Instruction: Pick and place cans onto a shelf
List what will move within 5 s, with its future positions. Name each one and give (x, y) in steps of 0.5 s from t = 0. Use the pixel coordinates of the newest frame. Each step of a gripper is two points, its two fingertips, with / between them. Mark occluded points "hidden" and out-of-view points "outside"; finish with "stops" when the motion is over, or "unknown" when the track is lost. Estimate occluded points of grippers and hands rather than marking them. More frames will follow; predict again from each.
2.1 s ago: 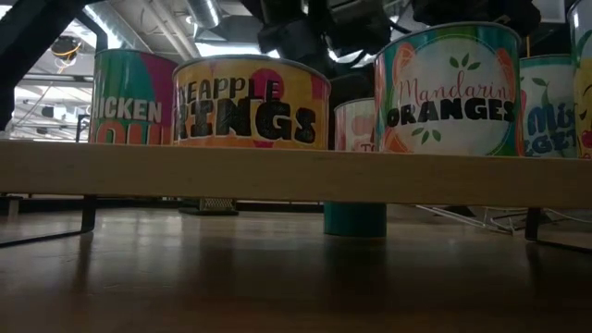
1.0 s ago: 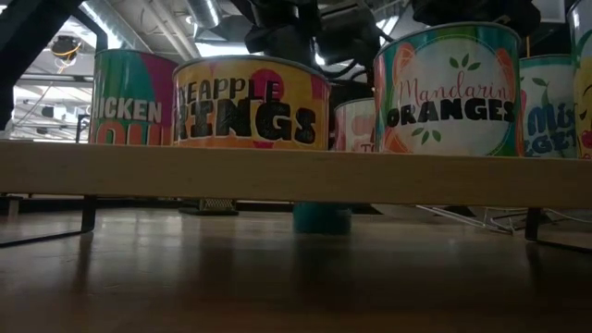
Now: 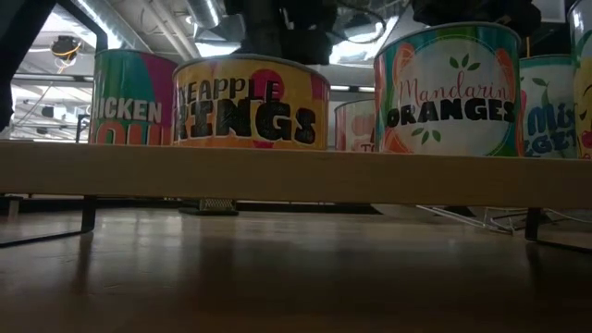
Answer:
robot's left gripper: (289, 140)/(289, 140) (293, 169)/(293, 169) (306, 192)/(304, 192) (304, 203)/(299, 204) (307, 194)/(299, 196) (293, 158)/(287, 157) (289, 155)/(286, 153) (285, 181)/(283, 180) (284, 204)/(281, 205) (282, 205)/(280, 205) (289, 205)/(289, 205)
robot's right gripper: (436, 89)/(429, 93) (434, 88)/(427, 92) (432, 87)/(425, 90) (431, 86)/(424, 90) (431, 86)/(424, 90) (430, 86)/(423, 89) (429, 85)/(422, 89) (430, 85)/(423, 89) (431, 86)/(424, 90) (431, 86)/(424, 90) (471, 57)/(464, 64)

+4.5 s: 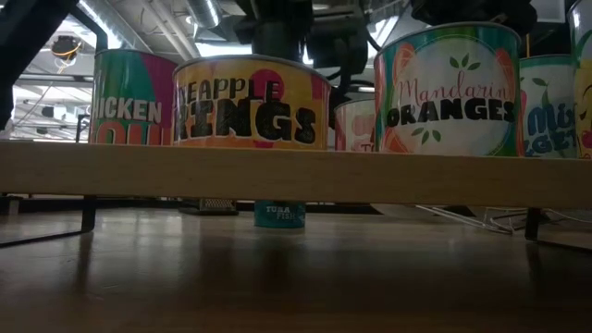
teal tuna fish can: (279, 214) hidden hidden (311, 13) hidden (54, 48) (33, 93) (31, 105) (37, 103) stops
robot's left gripper: (282, 205)/(280, 205) (289, 205)/(289, 205) (310, 164)/(310, 164) (329, 38)/(329, 38) outside outside outside outside outside outside outside
robot's right gripper: (431, 86)/(424, 90) (471, 57)/(464, 64) (475, 71)/(468, 76) stops

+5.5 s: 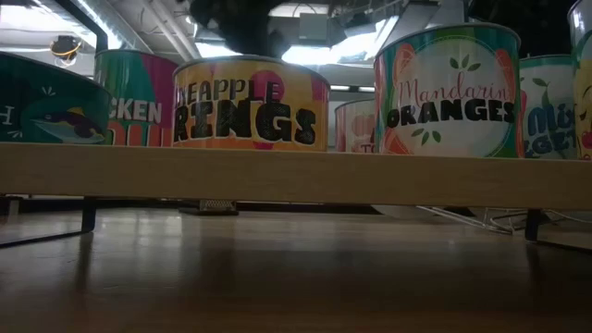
robot's left gripper: (293, 73)/(289, 71) (277, 115)/(275, 114) stops
robot's right gripper: (465, 51)/(457, 69) outside outside outside outside outside outside outside outside outside outside

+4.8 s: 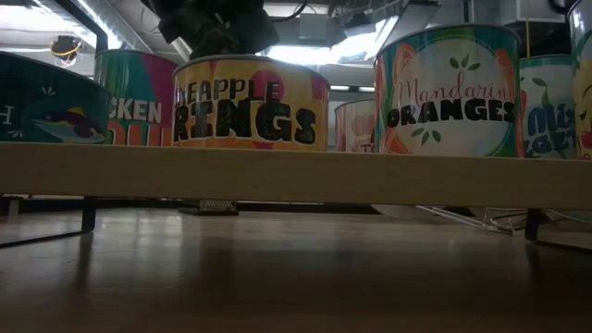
white and red berry carton: hidden hidden (561, 37) hidden (359, 200) stops
robot's left gripper: (280, 114)/(277, 113) (280, 114)/(277, 112) (280, 114)/(277, 113) (280, 114)/(277, 113) (280, 114)/(277, 113) (280, 114)/(277, 113) (280, 114)/(277, 113) (312, 77)/(310, 75) (333, 34)/(333, 29) (370, 41)/(370, 36) (370, 147)/(367, 147)
robot's right gripper: outside (544, 100)/(544, 101) (388, 100)/(387, 100) (354, 171)/(353, 171) (349, 186)/(346, 186) (344, 185)/(337, 185) (340, 150)/(332, 149) (403, 75)/(396, 79) (427, 94)/(421, 97) (425, 102)/(420, 104) (425, 102)/(420, 104)

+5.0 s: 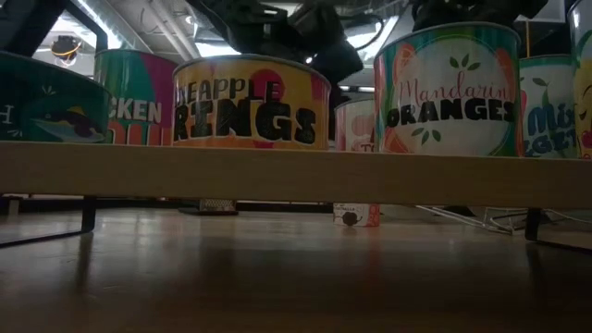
white and red berry carton: (356, 201) (357, 201) (355, 200) (347, 199) hidden (293, 43) hidden hidden hidden hidden hidden
robot's left gripper: (370, 147)/(367, 147) (347, 175)/(341, 177) (345, 184)/(341, 186) (342, 185)/(342, 185) (343, 104)/(343, 104) (280, 3)/(280, 3) (260, 9)/(260, 9) (256, 76)/(256, 75) (254, 74)/(253, 74) (257, 74)/(257, 73) (262, 82)/(262, 81)

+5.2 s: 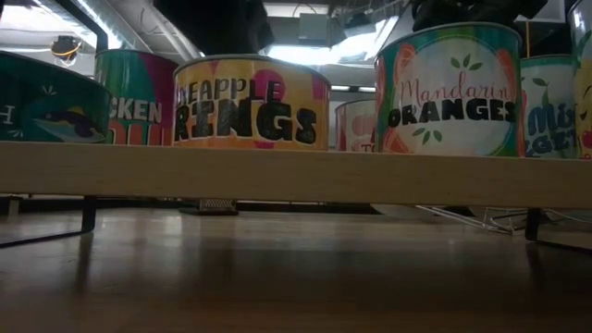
robot's left gripper: (261, 96)/(260, 95) (267, 95)/(263, 91) (268, 96)/(262, 89) (273, 11)/outside outside outside (147, 23)/(141, 20) (146, 61)/(143, 60) (161, 83)/(159, 83) stops
robot's right gripper: (425, 100)/(420, 103) (425, 100)/(420, 103) (425, 100)/(420, 103) (425, 100)/(420, 103) (425, 100)/(419, 103) (425, 100)/(419, 103) (419, 96)/(414, 99) (408, 87)/(403, 90) (367, 21)/(364, 26) outside outside

